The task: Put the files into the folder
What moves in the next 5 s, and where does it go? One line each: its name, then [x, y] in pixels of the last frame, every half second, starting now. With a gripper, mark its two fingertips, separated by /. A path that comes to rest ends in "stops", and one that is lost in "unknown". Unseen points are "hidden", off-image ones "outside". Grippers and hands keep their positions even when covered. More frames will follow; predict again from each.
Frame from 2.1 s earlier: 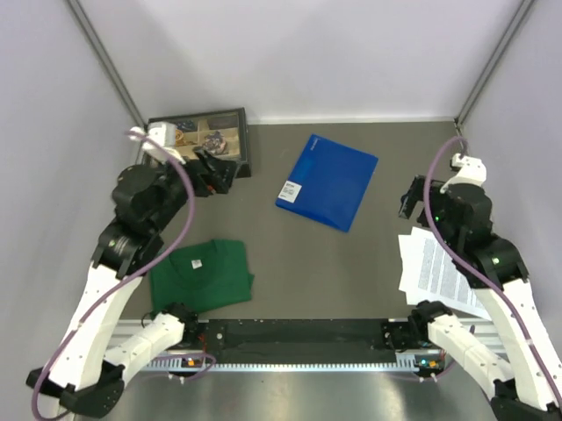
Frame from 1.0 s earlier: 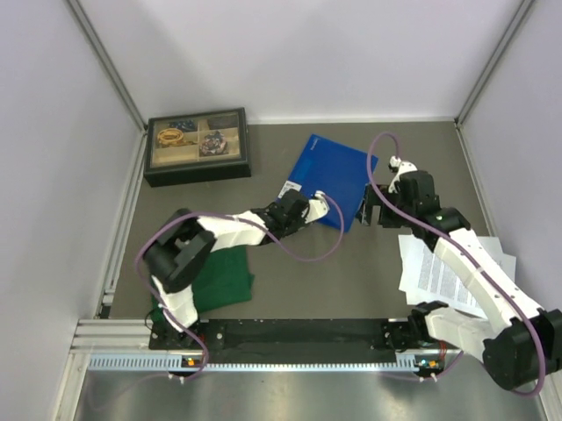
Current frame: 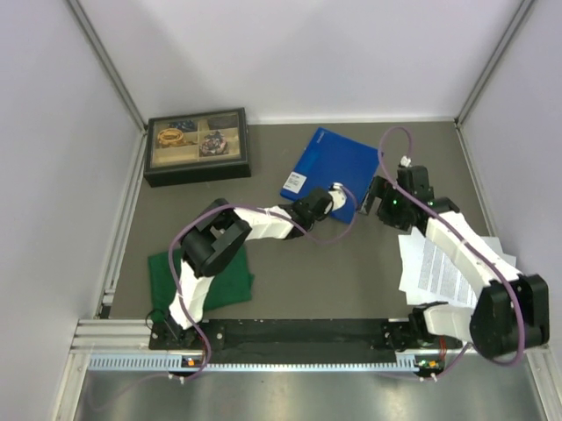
blue folder: [331, 175] [332, 175] [332, 175] [340, 179] [351, 184] [351, 184] [351, 184] [351, 184] [351, 184] [350, 183] [345, 175]
robot's left gripper: [302, 207]/[302, 207] [298, 194]/[313, 207] [285, 170]/[305, 169] [296, 189]/[311, 185] [343, 234]/[360, 229] [333, 224]/[350, 222] [330, 199]/[342, 195] [331, 200]/[341, 196] [332, 202]/[342, 198] [332, 203]/[341, 199] [304, 179]/[319, 170]
robot's right gripper: [359, 209]/[385, 220] [355, 203]/[379, 214] [351, 203]/[375, 214] [356, 211]/[381, 221] [368, 230]/[387, 248] [375, 224]/[383, 237] [372, 216]/[377, 224] [367, 215]/[371, 222] [365, 214]/[367, 220] [363, 213]/[363, 213] [353, 199]/[353, 199]

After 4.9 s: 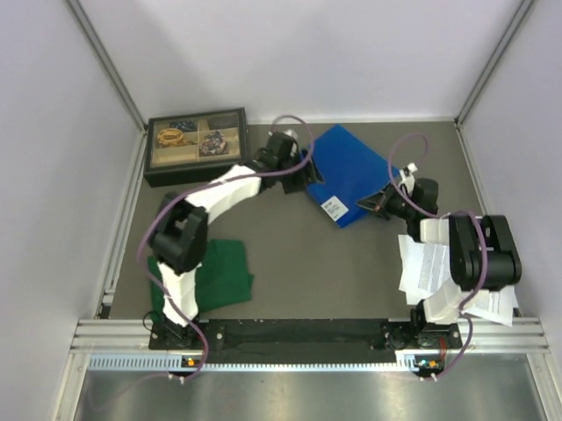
blue folder: [348, 176] [335, 172] [332, 192] [336, 197] [330, 200] [328, 214] [328, 225] [330, 228] [325, 226] [325, 226] [325, 232]
robot's left gripper: [307, 187]/[323, 181] [309, 166]/[321, 145] [316, 167]/[329, 147] [302, 190]/[306, 187] [285, 214]/[285, 214] [285, 222]/[285, 222] [263, 261]/[274, 257] [264, 260]/[287, 256] [259, 254]/[280, 254] [297, 187]/[309, 184] [290, 235]/[309, 227]
robot's right gripper: [356, 202]/[356, 202] [350, 204]/[350, 204] [340, 220]/[340, 220] [330, 233]/[343, 224] [335, 246]/[360, 236] [341, 214]/[364, 217] [351, 216]/[374, 222] [341, 196]/[363, 198] [316, 202]/[340, 199] [319, 231]/[346, 226] [344, 217]/[369, 220]

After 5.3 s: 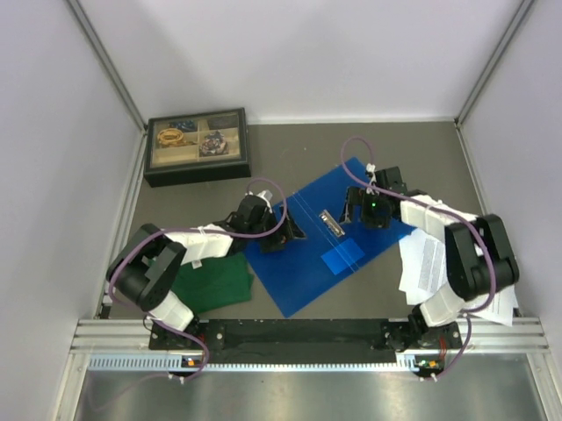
blue folder: [326, 235] [327, 235] [325, 233] [323, 234] [316, 230] [316, 229] [316, 230] [316, 229] [316, 227] [318, 224] [318, 222]
robot's left gripper: [286, 246]/[305, 237] [292, 241]/[308, 232] [304, 232]/[319, 224] [317, 229]/[330, 219] [320, 221]/[329, 213] [319, 222]/[327, 216] [319, 222]/[326, 216] [316, 219]/[324, 215] [312, 213]/[317, 211] stops
robot's right gripper: [340, 221]/[365, 225] [330, 199]/[353, 204] [334, 217]/[354, 224] [328, 224]/[343, 233] [329, 215]/[344, 225] [337, 218]/[344, 223] [334, 226]/[336, 227] stops

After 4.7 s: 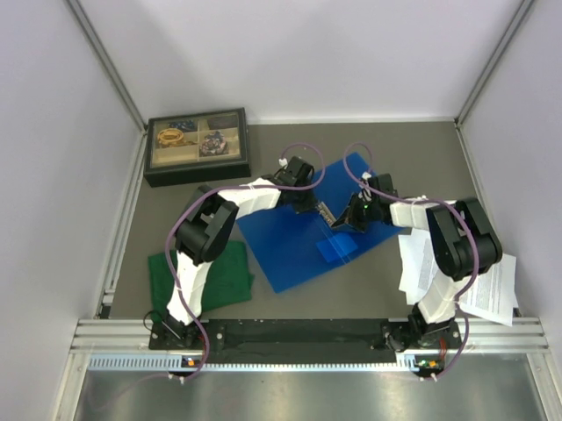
robot's left gripper: [317, 210]/[317, 210] [313, 216]/[319, 216] [322, 230]/[324, 230] [324, 231]/[324, 231] stops
robot's right gripper: [333, 228]/[334, 228] [332, 226]/[332, 226] [332, 224]/[332, 224] [334, 224]/[334, 224] [335, 224]/[335, 224] [332, 223]/[332, 223] [328, 218]/[330, 219] [326, 219]/[329, 220] stops

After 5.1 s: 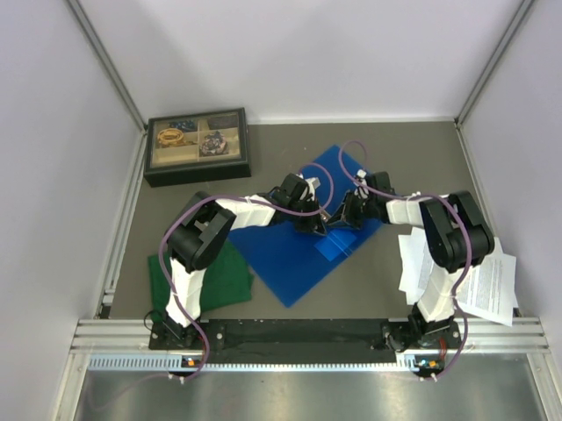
robot's left gripper: [324, 235]/[325, 235] [316, 231]/[318, 230] [312, 229]/[313, 229] [311, 230]/[312, 229] [310, 230]/[312, 229] [310, 229]/[312, 228] [308, 229]/[320, 225] [292, 205]/[307, 201] [274, 195]/[291, 192] [270, 199]/[288, 196] [296, 234]/[315, 232]
robot's right gripper: [327, 223]/[329, 224] [328, 224]/[328, 224] [330, 224]/[330, 224] [330, 224]/[330, 224] [331, 222]/[331, 222] [331, 212]/[331, 212] [317, 199]/[326, 202] [311, 193]/[326, 199] [295, 199]/[310, 204] [272, 181]/[285, 185] [322, 150]/[342, 154]

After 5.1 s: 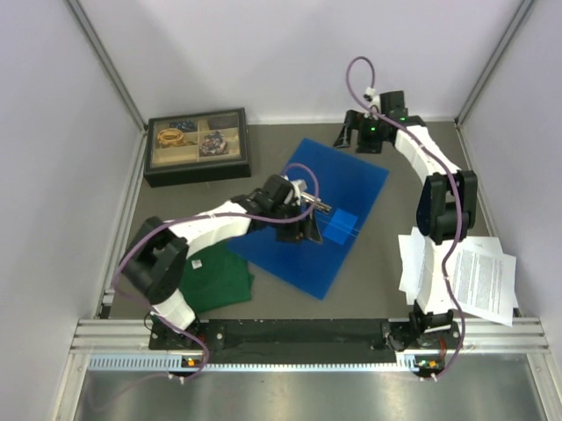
blue folder: [308, 218] [306, 221] [302, 227] [301, 224] [302, 219] [304, 214] stops
stack of printed white papers: [457, 275] [457, 275] [457, 275] [457, 275] [457, 275] [457, 275] [457, 275] [457, 275] [456, 272] [453, 264] [450, 255]
robot's left gripper: [301, 241]/[320, 240] [300, 248]/[319, 248] [294, 244]/[314, 245] [300, 230]/[320, 231] [306, 206]/[323, 203] [292, 208]/[312, 206] [336, 200]/[354, 202] [408, 260]/[421, 263] [418, 270]/[432, 272] [415, 265]/[429, 267] [412, 260]/[425, 262]
robot's right gripper: [333, 147]/[354, 151] [355, 160]/[374, 163] [359, 176]/[363, 178] [370, 180]/[371, 180] [382, 216]/[382, 216] [381, 214]/[396, 223] [406, 221]/[425, 236] [452, 248]/[464, 281] [462, 269]/[466, 301] [456, 275]/[460, 306] [446, 250]/[461, 278]

